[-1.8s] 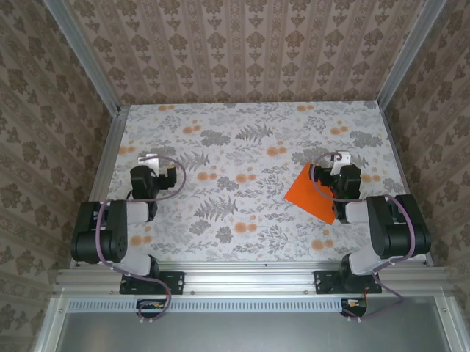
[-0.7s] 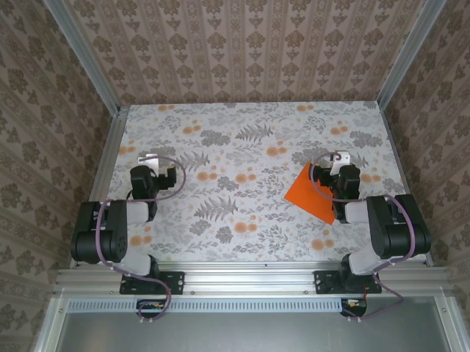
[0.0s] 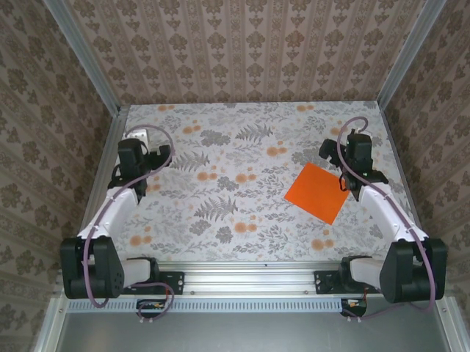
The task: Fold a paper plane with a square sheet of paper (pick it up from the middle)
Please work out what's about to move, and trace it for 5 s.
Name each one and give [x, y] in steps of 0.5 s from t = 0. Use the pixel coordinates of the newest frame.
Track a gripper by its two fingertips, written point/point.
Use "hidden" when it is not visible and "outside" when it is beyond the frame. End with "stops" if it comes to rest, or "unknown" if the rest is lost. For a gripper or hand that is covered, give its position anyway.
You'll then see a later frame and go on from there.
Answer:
orange square paper sheet: [318, 192] [318, 192] [316, 191] [275, 187] [274, 188] [272, 188] [272, 189] [271, 189] [271, 189] [257, 183] [246, 185]
robot's left gripper: [137, 152]/[163, 148] [146, 164]/[170, 157] [151, 164]/[175, 158] [160, 166]/[183, 159] [172, 173]/[194, 165] [173, 175]/[194, 166] [173, 176]/[194, 167] [173, 176]/[194, 167] [173, 176]/[195, 167] [187, 181]/[205, 171] [208, 183]/[220, 176]
robot's right gripper: [328, 145]/[352, 156] [303, 176]/[326, 187] [288, 179]/[311, 188] [248, 188]/[269, 187] [256, 179]/[281, 176] [259, 187]/[284, 183] [260, 189]/[284, 186] [260, 189]/[283, 187] [262, 189]/[280, 187] [255, 186]/[263, 186] [244, 181]/[250, 183]

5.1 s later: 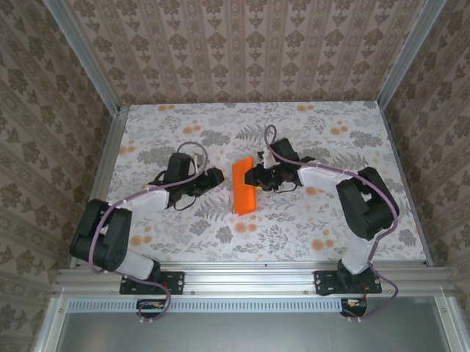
orange square paper sheet: [245, 186] [251, 190] [253, 193] [252, 193] [254, 193] [255, 193] [257, 193] stops
robot's left gripper: [211, 185]/[223, 178] [228, 189]/[237, 185] [242, 188]/[245, 187] [243, 193]/[244, 193] [244, 193]/[245, 193] [246, 193]/[246, 193] [246, 192]/[248, 192] [244, 190]/[250, 188] [235, 190]/[242, 187] [226, 186]/[234, 183] [227, 186]/[234, 183]
robot's right gripper: [244, 183]/[250, 185] [252, 189]/[258, 192] [253, 190]/[259, 193] [253, 190]/[259, 193] [257, 187]/[267, 192] [257, 189]/[268, 192] [261, 190]/[268, 192] [263, 192]/[270, 194] stops

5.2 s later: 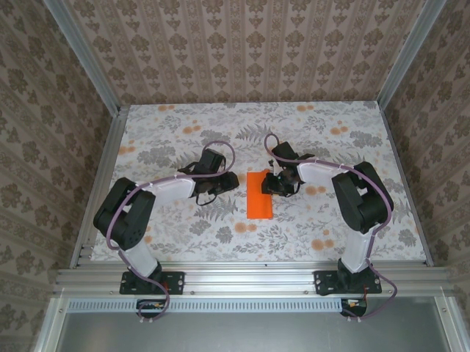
robot's left gripper: [227, 186]/[235, 183] [235, 184]/[241, 181] [245, 188]/[248, 187] [250, 190]/[253, 190] [250, 191]/[253, 190] [249, 186]/[252, 186] [249, 186]/[252, 186] [250, 186]/[252, 185] [251, 190]/[253, 189] [242, 187]/[244, 186] [237, 185]/[239, 184]

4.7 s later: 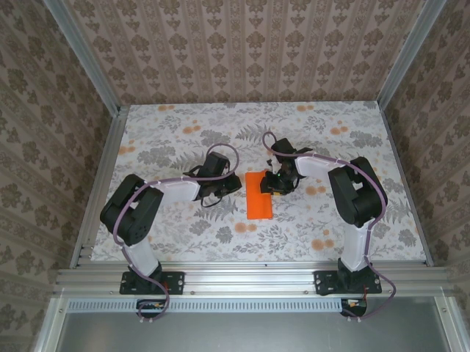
robot's left gripper: [237, 185]/[239, 185] [238, 185]/[240, 184] [239, 185]/[241, 184] [240, 185]/[242, 184] [245, 186]/[247, 186] [250, 190]/[252, 189] stops

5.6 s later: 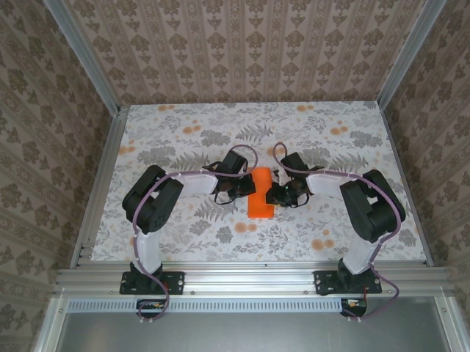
robot's right gripper: [267, 203]/[270, 203] [266, 211]/[269, 212] [269, 217]/[272, 218] [265, 184]/[268, 184] [267, 185]/[269, 186] [265, 176]/[267, 177] [266, 177]/[267, 178] [267, 173]/[269, 174] [265, 169]/[267, 170] [269, 190]/[271, 191] [268, 203]/[270, 204]

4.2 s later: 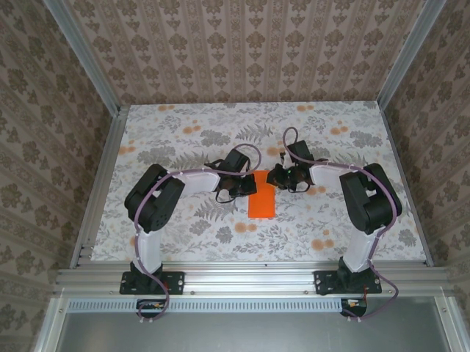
orange square paper sheet: [261, 194] [261, 194] [258, 196] [250, 201] [244, 205] stops
robot's left gripper: [253, 192]/[253, 192] [253, 192]/[253, 192] [253, 192]/[253, 192] [243, 193]/[248, 191] [251, 187]/[253, 186] [252, 182]/[253, 181] stops
robot's right gripper: [267, 182]/[268, 183] [268, 190]/[270, 191] [268, 207]/[270, 207] [255, 212]/[256, 212] [254, 213]/[255, 213] [254, 213]/[255, 213] [252, 206]/[253, 206] [249, 195]/[251, 196] [254, 209]/[256, 210] [258, 217]/[260, 218] [248, 193]/[249, 193]

